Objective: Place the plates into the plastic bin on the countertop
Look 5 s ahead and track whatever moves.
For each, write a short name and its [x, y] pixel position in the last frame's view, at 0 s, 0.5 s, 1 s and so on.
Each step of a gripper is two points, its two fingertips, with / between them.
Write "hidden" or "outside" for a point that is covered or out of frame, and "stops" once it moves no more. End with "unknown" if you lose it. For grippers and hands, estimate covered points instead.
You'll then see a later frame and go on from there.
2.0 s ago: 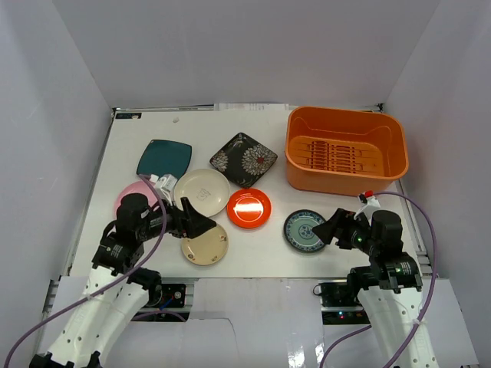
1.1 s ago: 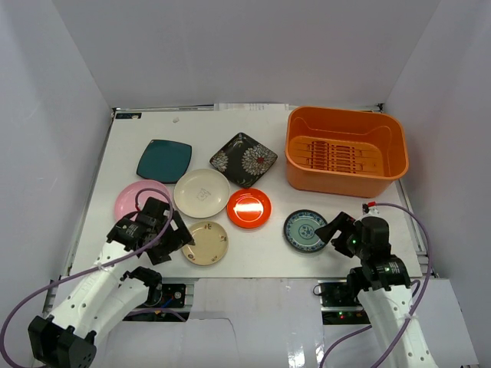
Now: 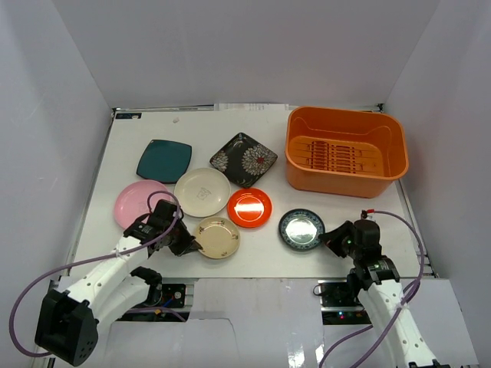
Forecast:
blue patterned round plate: [302, 230] [309, 194] [326, 136] [324, 164] stops
small beige floral plate: [216, 238] [227, 200] [265, 137] [312, 121] [330, 147] [331, 166] [331, 166] [331, 166] [331, 166] [331, 166] hidden
red-orange round plate: [249, 208] [249, 208] [249, 208] [249, 208] [249, 208] [249, 208] [250, 208] [254, 212] [270, 180] [330, 139] [334, 162]
large cream round plate: [203, 192] [203, 192] [203, 192] [203, 192] [203, 192] [203, 192] [203, 192] [203, 192] [203, 192] [215, 195] [213, 166]
robot's left gripper: [199, 247]/[199, 247] [201, 208]/[201, 208] [244, 140]/[244, 140] [294, 125]/[294, 125] [309, 147]/[313, 147] [291, 130]/[311, 127] [196, 190]/[216, 185] [175, 221]/[195, 207] [180, 216]/[193, 206] [192, 208]/[192, 208] [189, 175]/[189, 175]
robot's right gripper: [320, 237]/[320, 237] [331, 199]/[331, 199] [351, 135]/[351, 135] [348, 143]/[364, 155] [373, 124]/[383, 131] [305, 193]/[316, 196] [274, 225]/[285, 231] [266, 215]/[266, 215] [291, 188]/[291, 188] [353, 138]/[353, 138] [336, 144]/[355, 154]

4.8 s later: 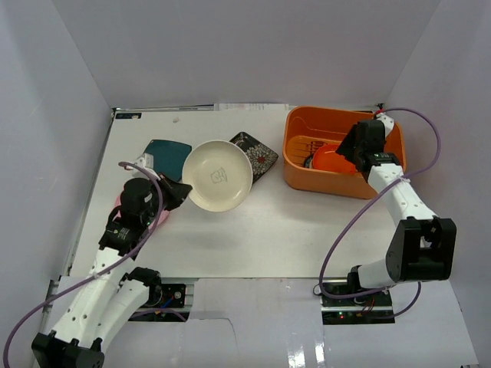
large cream round plate: [217, 176] [203, 145] [201, 142] [211, 140] [243, 134] [295, 134] [337, 138] [334, 152] [330, 156] stops
pink round plate: [143, 205] [143, 205] [143, 205] [173, 218] [226, 194] [287, 173] [331, 159] hidden hidden hidden hidden
robot's left gripper: [190, 186]/[190, 186] [174, 148]/[174, 148] [162, 146]/[162, 146] [178, 149]/[178, 149] [210, 133]/[210, 133] [282, 135]/[282, 135] [310, 135]/[310, 135] [299, 137]/[322, 135] [155, 161]/[170, 147] [166, 196]/[170, 179] [178, 182]/[178, 177]
robot's right gripper: [343, 149]/[357, 157] [255, 170]/[271, 171] [163, 209]/[180, 207] [194, 215]/[194, 215] [345, 125]/[345, 125] [357, 154]/[367, 161] [383, 125]/[393, 136] [362, 122]/[374, 131] [270, 173]/[281, 171] [262, 196]/[273, 192] [258, 197]/[268, 193]

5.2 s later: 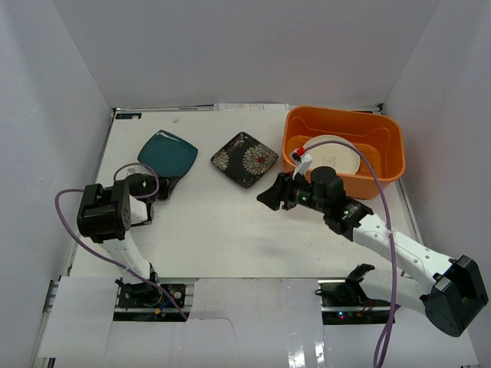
large cream round plate: [330, 156] [330, 156] [330, 156] [330, 156] [330, 156] [330, 156] [338, 156] [344, 156] [344, 156] hidden [344, 156]
teal square plate: [167, 156] [163, 156] [207, 151] [225, 150] [329, 114] [335, 151] [344, 153] [349, 154] stops
black floral square plate: [244, 159] [244, 159] [244, 159] [244, 159] [244, 159] [244, 159] [243, 164] [241, 170] [241, 164] [258, 162] [301, 135]
robot's left gripper: [176, 178]/[176, 178] [173, 181]/[173, 181] [204, 187]/[204, 187] [214, 183]/[214, 183] [209, 169]/[220, 157] [215, 177]/[228, 164] [224, 166]/[224, 166] [215, 183]/[215, 183] [214, 170]/[214, 170] [221, 164]/[221, 164] [210, 173]/[226, 177]
robot's right gripper: [257, 196]/[267, 193] [241, 186]/[253, 182] [237, 147]/[254, 145] [249, 156]/[249, 156] [341, 127]/[341, 127] [348, 159]/[352, 164] [367, 140]/[384, 154] [320, 150]/[338, 156] [271, 161]/[286, 156] [268, 161]/[268, 161] [329, 132]/[330, 133]

